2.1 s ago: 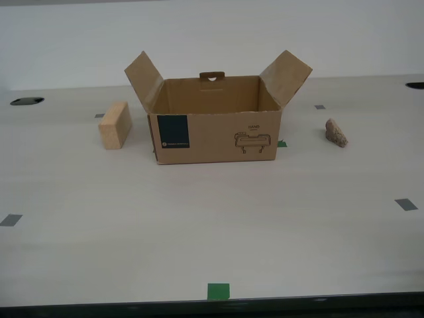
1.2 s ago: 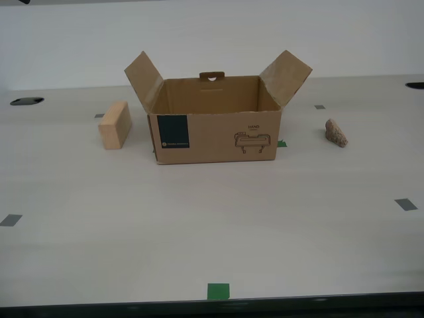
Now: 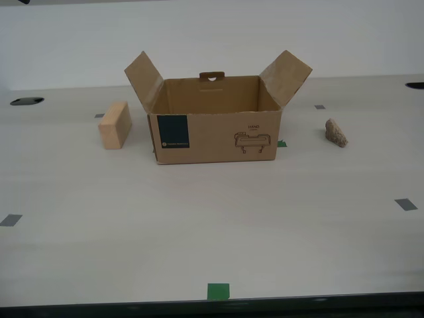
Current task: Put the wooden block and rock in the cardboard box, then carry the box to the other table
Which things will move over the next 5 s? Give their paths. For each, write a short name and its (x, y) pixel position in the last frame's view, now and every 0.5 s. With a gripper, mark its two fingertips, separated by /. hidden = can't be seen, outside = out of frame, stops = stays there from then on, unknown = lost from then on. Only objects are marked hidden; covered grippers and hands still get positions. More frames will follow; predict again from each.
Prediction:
left gripper: (28, 3)/(70, 0) (28, 3)/(69, 0) (28, 4)/(69, 0) (25, 10)/(66, 0) (33, 26)/(74, 14) (60, 61)/(97, 52) (74, 76)/(108, 68) (86, 84)/(119, 77) (89, 93)/(122, 86) (91, 101)/(125, 95) (91, 105)/(124, 98)
right gripper: outside outside outside outside outside outside outside outside outside (353, 43)/(396, 48) (332, 85)/(369, 90)

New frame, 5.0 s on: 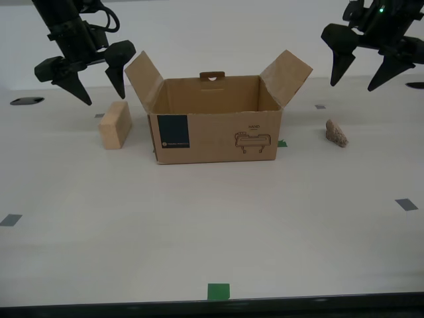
open cardboard box: (216, 116) (216, 116) (220, 116) (224, 115) (228, 115) (230, 112) stops
left gripper: (91, 105)/(124, 98) (90, 109)/(124, 103) (91, 114)/(124, 108) (91, 118)/(123, 113) (91, 122)/(123, 119) (86, 111)/(118, 106) (89, 115)/(121, 110) (94, 124)/(126, 119) (99, 132)/(131, 127) stops
right gripper: (332, 85)/(369, 90) (327, 112)/(361, 113) (326, 118)/(359, 118) (324, 123)/(356, 124) (323, 129)/(354, 129) (323, 129)/(354, 128) (322, 129)/(353, 128) stops

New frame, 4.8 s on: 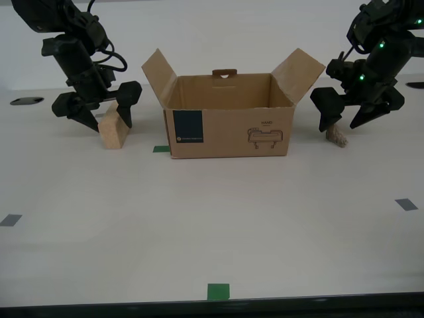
left gripper: (100, 133)/(131, 128) (100, 133)/(131, 128) (100, 133)/(131, 128) (100, 133)/(131, 128) (100, 133)/(131, 129) (101, 134)/(132, 129) (98, 133)/(129, 129) (97, 134)/(126, 131) (98, 137)/(124, 133) stops
right gripper: (321, 131)/(351, 128) (321, 133)/(350, 129) (321, 133)/(350, 128) (321, 134)/(349, 128) (322, 135)/(349, 128) (324, 134)/(350, 129) (324, 134)/(351, 130) (324, 136)/(352, 131) (325, 139)/(353, 133) (324, 137)/(352, 131) (323, 136)/(350, 130)

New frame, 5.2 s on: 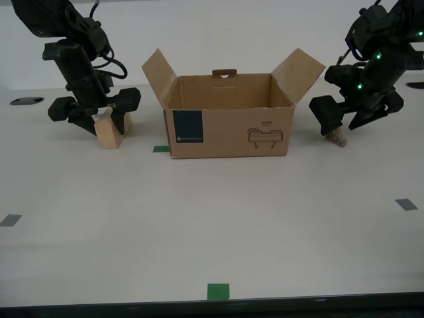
wooden block: (113, 125) (112, 125) (110, 125) (109, 125) (110, 125) (110, 125) (110, 125) (110, 125) (106, 103) (101, 81) (92, 48)
speckled brown rock: (336, 133) (337, 132) (338, 132) (339, 131) (339, 132) (339, 133) (338, 133) (337, 133) (345, 108) (354, 82) (368, 42)
left gripper: (99, 138)/(123, 134) (98, 136)/(122, 134) (98, 135)/(120, 134) (98, 134)/(119, 134) (98, 133)/(120, 133) (99, 133)/(121, 133) (99, 133)/(120, 133) (99, 134)/(120, 134) (94, 112)/(116, 112) (89, 90)/(112, 91) (79, 56)/(105, 57)
right gripper: (323, 135)/(350, 129) (325, 133)/(346, 128) (328, 130)/(343, 126) (330, 129)/(341, 126) (327, 131)/(344, 127) (323, 134)/(346, 129) (325, 134)/(344, 130) (327, 136)/(340, 132) (335, 110)/(347, 107) (342, 84)/(355, 80) (355, 43)/(369, 39)

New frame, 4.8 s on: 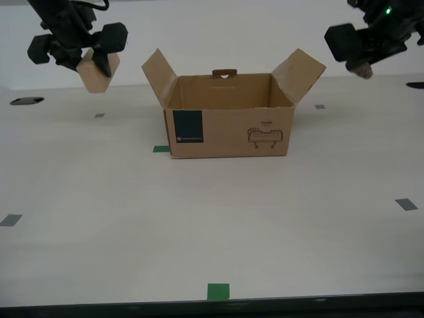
wooden block: (98, 68) (89, 22) (103, 0) hidden (183, 0) (185, 12) (196, 25) (201, 52) stops
speckled brown rock: (359, 66) (379, 14) hidden hidden hidden (307, 0) (266, 46) (262, 66) (262, 64) stops
left gripper: (85, 76)/(110, 77) (72, 33)/(100, 35) outside outside outside (169, 19)/(201, 17) (180, 36)/(209, 34) (186, 62)/(213, 62) stops
right gripper: (347, 68)/(360, 64) (365, 15)/(379, 11) outside outside outside outside (252, 51)/(266, 53) (250, 69)/(264, 70) (251, 66)/(265, 67) (251, 63)/(265, 64) (252, 63)/(266, 64)

